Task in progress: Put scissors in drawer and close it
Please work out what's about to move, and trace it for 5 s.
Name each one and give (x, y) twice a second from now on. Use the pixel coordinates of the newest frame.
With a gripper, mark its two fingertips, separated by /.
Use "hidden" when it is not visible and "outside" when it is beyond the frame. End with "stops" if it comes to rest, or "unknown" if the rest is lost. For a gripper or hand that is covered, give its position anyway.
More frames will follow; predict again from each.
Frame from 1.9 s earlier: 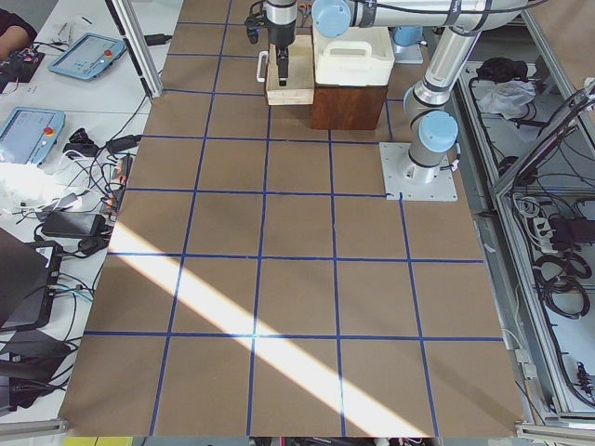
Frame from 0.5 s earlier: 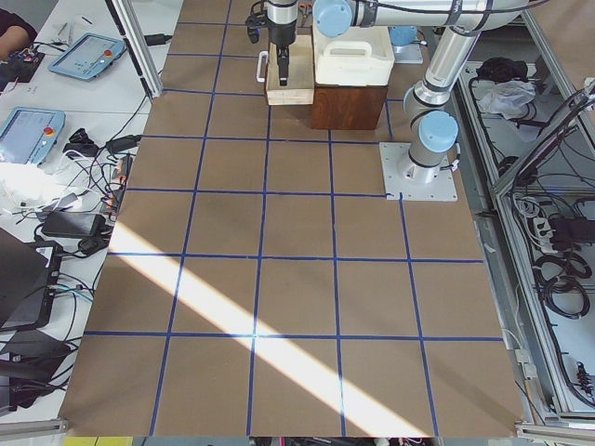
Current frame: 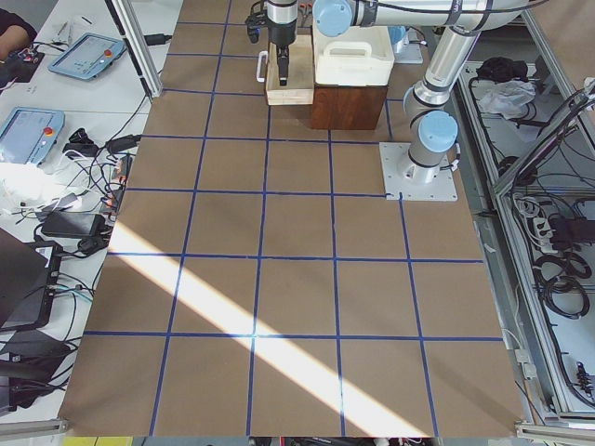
robot's right gripper: outside outside outside (313, 5)/(296, 5) (315, 7)/(299, 8) (316, 10)/(300, 10) (312, 10)/(298, 10) (310, 11)/(300, 11) (309, 11)/(302, 12) (306, 7)/(300, 7) outside

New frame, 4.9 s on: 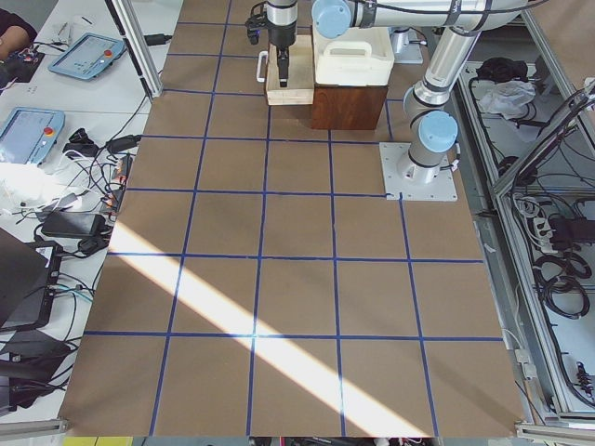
orange-handled scissors: hidden hidden hidden hidden hidden (286, 55) (287, 56) (287, 59) (287, 62) (288, 66) (288, 68)
robot's right gripper: outside outside outside (274, 20)/(266, 18) (284, 43)/(275, 41) (290, 56)/(282, 54) (291, 59)/(283, 58) (291, 61)/(284, 61) (291, 64)/(284, 64) (292, 67)/(285, 67) (293, 69)/(285, 69)

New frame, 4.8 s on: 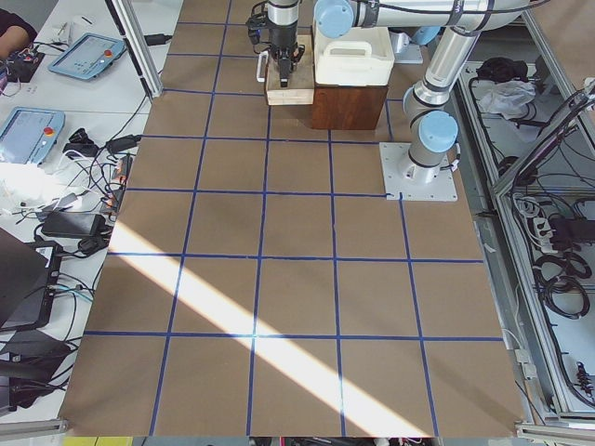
robot's left gripper: (284, 88)/(283, 69) (283, 88)/(282, 69) (283, 88)/(282, 69) (283, 88)/(282, 69) (283, 88)/(282, 69) (283, 88)/(282, 69) (283, 88)/(282, 69) (283, 87)/(282, 68) (283, 86)/(282, 68) (281, 89)/(280, 70) (270, 91)/(269, 72)
robot's right gripper: (293, 69)/(285, 69) (293, 70)/(285, 70) (293, 72)/(286, 71) (294, 72)/(286, 72) (298, 69)/(283, 69) (300, 60)/(277, 58) (294, 29)/(272, 26) outside outside outside outside

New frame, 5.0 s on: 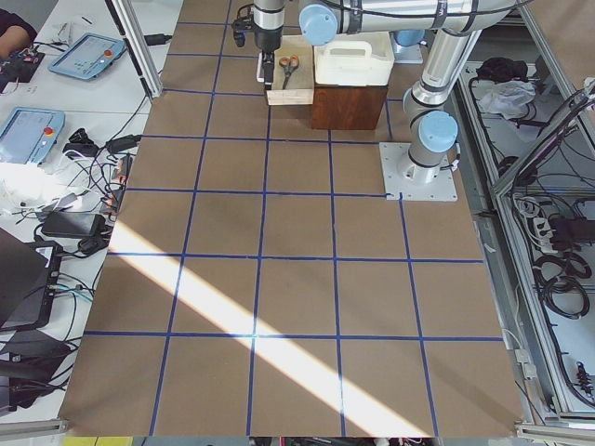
orange-handled scissors: (288, 71) (288, 71) (288, 71) (288, 71) (289, 71) (291, 71) (293, 71) (297, 71) (302, 71) (307, 71) (312, 71)
wooden drawer with white handle: (289, 70) (289, 70) (289, 70) (289, 70) (290, 70) (293, 70) (296, 70) (300, 70) (306, 70) (311, 70) (317, 70)
robot's left gripper: (269, 91)/(268, 72) (250, 85)/(251, 66) (241, 85)/(241, 68) (243, 88)/(244, 72) (252, 91)/(252, 76) (259, 90)/(259, 75) (263, 87)/(262, 72) (267, 86)/(265, 71) (272, 85)/(270, 70) (279, 84)/(276, 70) (285, 85)/(282, 72)

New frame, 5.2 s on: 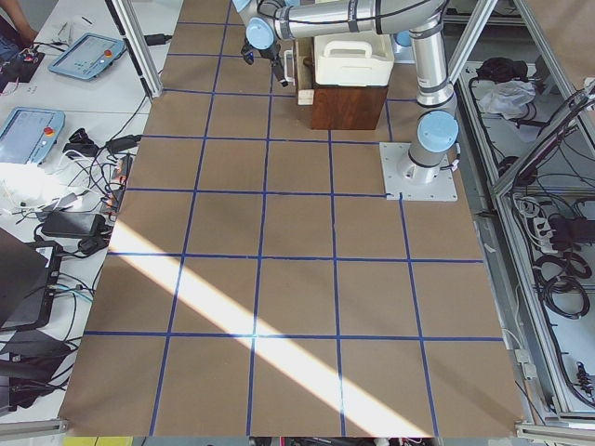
wooden drawer with white handle: (319, 70) (326, 70) (331, 70) stops
robot's left gripper: (287, 85)/(284, 72) (294, 85)/(290, 73) (300, 84)/(296, 73) (303, 83)/(299, 72) (303, 84)/(299, 73) (304, 84)/(301, 73) (297, 83)/(293, 72) (268, 78)/(264, 64) (243, 74)/(239, 56) (241, 79)/(237, 59) (252, 84)/(250, 64)

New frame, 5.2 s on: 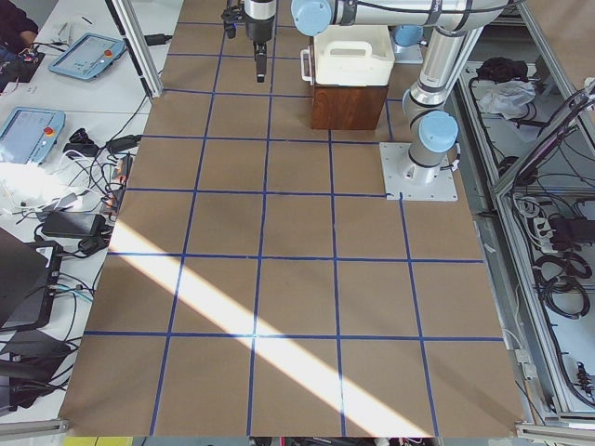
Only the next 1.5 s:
robot's left gripper: (259, 83)/(257, 63) (276, 84)/(274, 65) stops

